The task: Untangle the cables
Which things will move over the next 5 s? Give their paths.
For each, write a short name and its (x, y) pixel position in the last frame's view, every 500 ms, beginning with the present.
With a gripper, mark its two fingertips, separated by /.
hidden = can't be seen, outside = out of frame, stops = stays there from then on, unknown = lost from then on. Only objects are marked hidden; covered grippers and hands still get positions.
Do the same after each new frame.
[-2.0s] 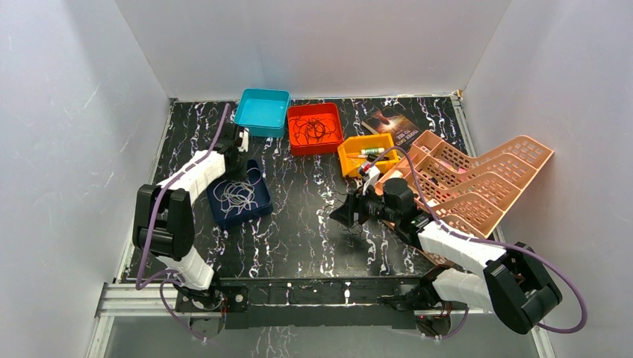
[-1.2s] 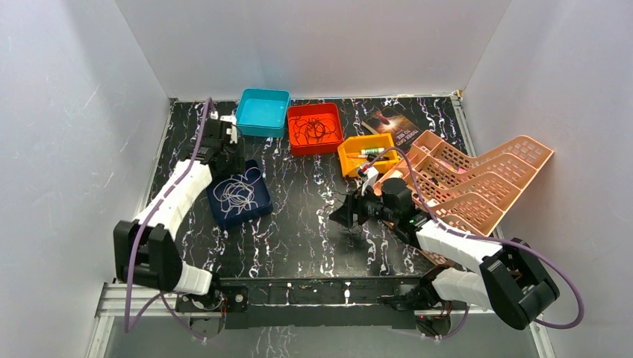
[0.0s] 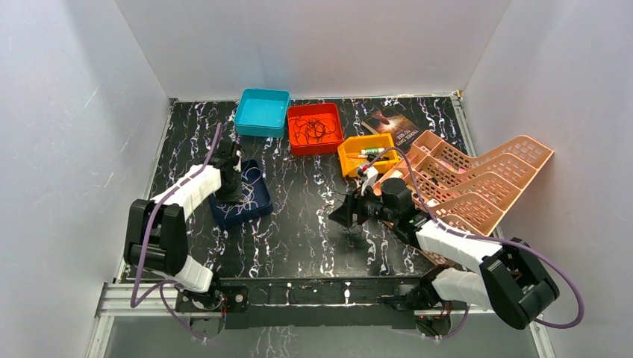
thin black cable: (344, 215) (344, 215) (344, 215) (344, 216) (339, 211) (322, 204) (308, 195) (308, 193) (307, 190) (299, 171) (289, 147)
robot's left gripper: (232, 204)/(233, 204) (226, 184)/(237, 184) (232, 177)/(246, 177) (233, 177)/(247, 176) (246, 166)/(261, 168) (265, 150)/(279, 161) (277, 159)/(285, 172) (297, 170)/(302, 185) (303, 175)/(307, 186) (306, 182)/(307, 183) (303, 168)/(303, 168)
robot's right gripper: (329, 215)/(341, 207) (342, 203)/(359, 199) (337, 218)/(356, 210) (346, 223)/(349, 222) (330, 200)/(330, 200) (314, 201)/(314, 201) (300, 188)/(300, 188) (295, 177)/(295, 177) (295, 168)/(295, 168) (296, 167)/(296, 167) (316, 170)/(325, 160)

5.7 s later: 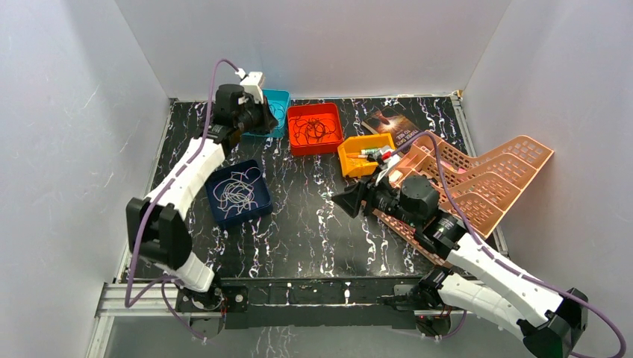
thin black cable: (276, 115) (271, 108) (266, 101) (264, 104) (266, 114) (264, 119) (260, 124) (258, 126) stops
robot's left gripper: (277, 122)/(277, 122) (272, 82)/(272, 82) (267, 80)/(267, 80) (270, 105)/(270, 105) (268, 114)/(268, 114) (267, 123)/(267, 123) (260, 133)/(260, 133) (254, 121)/(261, 122) (246, 118)/(262, 119) (228, 119)/(254, 118) (216, 161)/(244, 161)
robot's right gripper: (332, 197)/(345, 188) (335, 207)/(349, 198) (336, 208)/(350, 200) (337, 210)/(351, 202) (337, 210)/(351, 203) (337, 211)/(350, 203) (336, 213)/(349, 205) (335, 212)/(348, 205) (337, 210)/(352, 203) (351, 189)/(377, 181) (358, 186)/(386, 178)

